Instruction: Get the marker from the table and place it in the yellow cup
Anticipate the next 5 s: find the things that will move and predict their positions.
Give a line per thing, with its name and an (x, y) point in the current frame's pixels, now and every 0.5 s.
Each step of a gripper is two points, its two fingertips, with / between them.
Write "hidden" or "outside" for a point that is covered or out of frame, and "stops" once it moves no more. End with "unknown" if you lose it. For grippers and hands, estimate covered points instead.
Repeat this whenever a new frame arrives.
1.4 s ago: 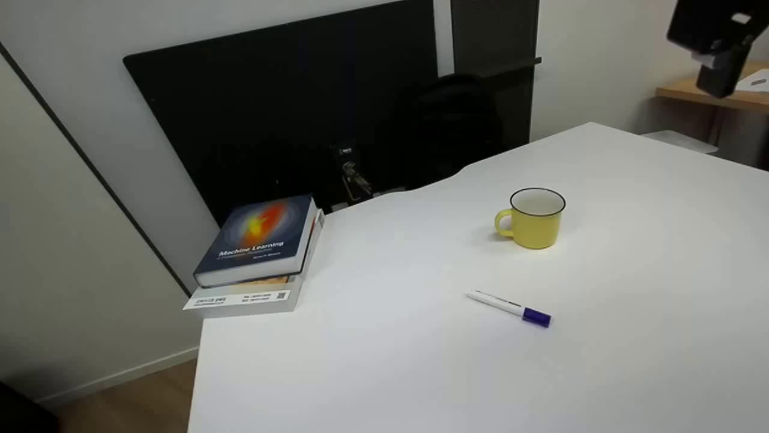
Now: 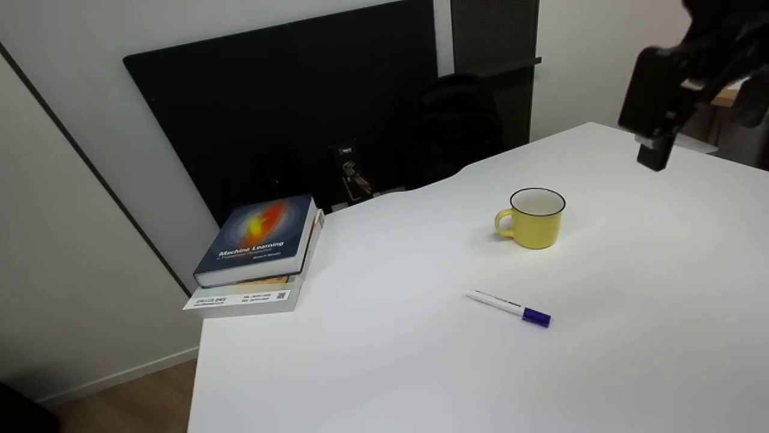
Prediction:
gripper: (735, 121)/(650, 159) (642, 192)/(588, 217) (574, 197)/(540, 226) (515, 198)/(489, 231) (509, 199)/(484, 232) (512, 209)/(489, 243) (510, 237)/(490, 269) (493, 250)/(472, 282) (482, 265)/(462, 298) (477, 270)/(455, 304) (481, 272)/(458, 306)

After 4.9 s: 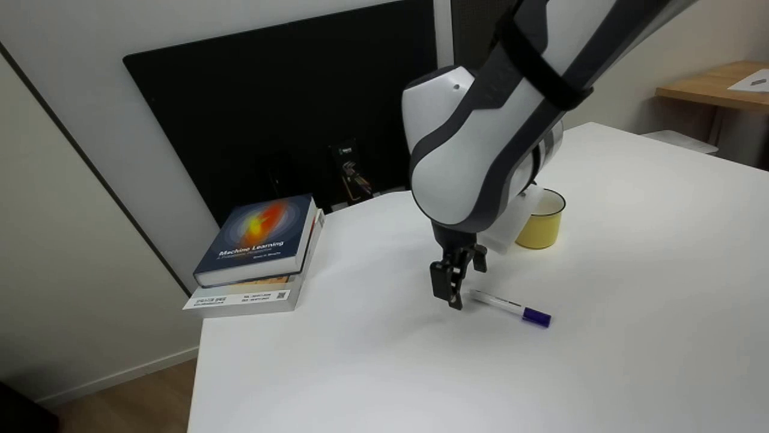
white marker with purple cap: (508, 309) (508, 309) (508, 309) (508, 309) (510, 304) (515, 300) (524, 274) (529, 237) (536, 209) (544, 180) (542, 162)
gripper: (479, 271)/(457, 305) (486, 275)/(462, 309) (488, 278)/(464, 312) (491, 278)/(470, 313) (491, 283)/(478, 307) (490, 288)/(486, 294) (510, 274)/(506, 281) (507, 230)/(503, 235) (524, 203)/(519, 209) (534, 175)/(530, 181) (525, 146)/(519, 152)

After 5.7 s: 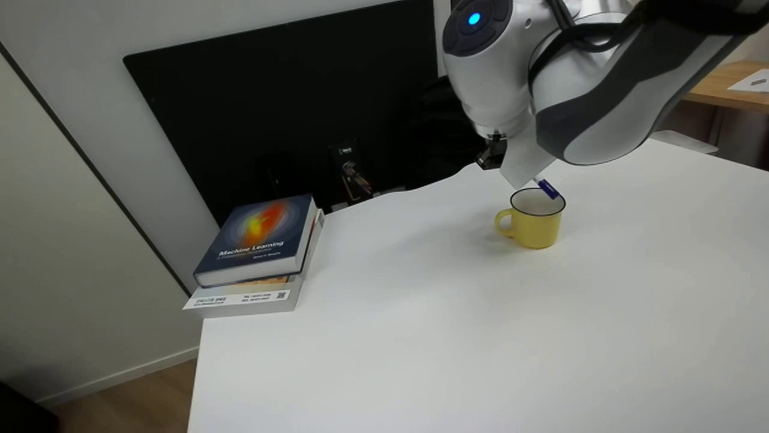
white marker with purple cap: (529, 172) (533, 172) (537, 182) (535, 174) (520, 171) (511, 183) (516, 191) (521, 198) (526, 206) stops
gripper: (516, 155)/(509, 161) (523, 151)/(516, 157) (535, 156)/(527, 162) (533, 150)/(525, 155) (514, 148)/(507, 154) (506, 160)/(499, 166) (507, 168)/(500, 174) (515, 173)/(500, 183) (521, 164)/(488, 189) (513, 163)/(475, 190) (510, 172)/(467, 192)

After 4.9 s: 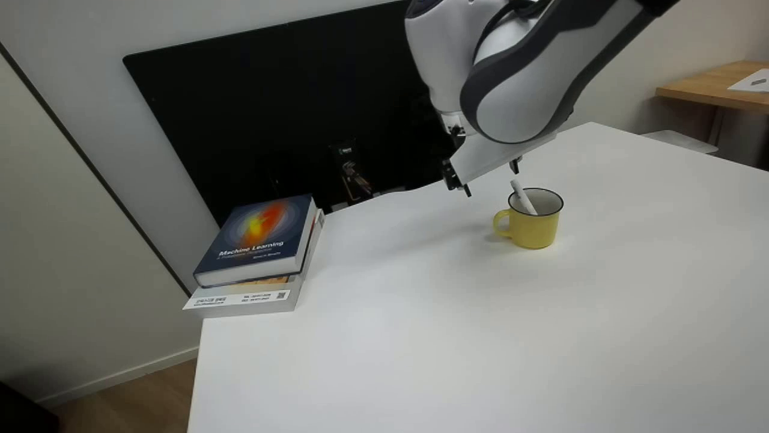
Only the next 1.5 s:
gripper: (511, 171)/(469, 192) (497, 177)/(453, 192) (485, 182)/(443, 198) unknown

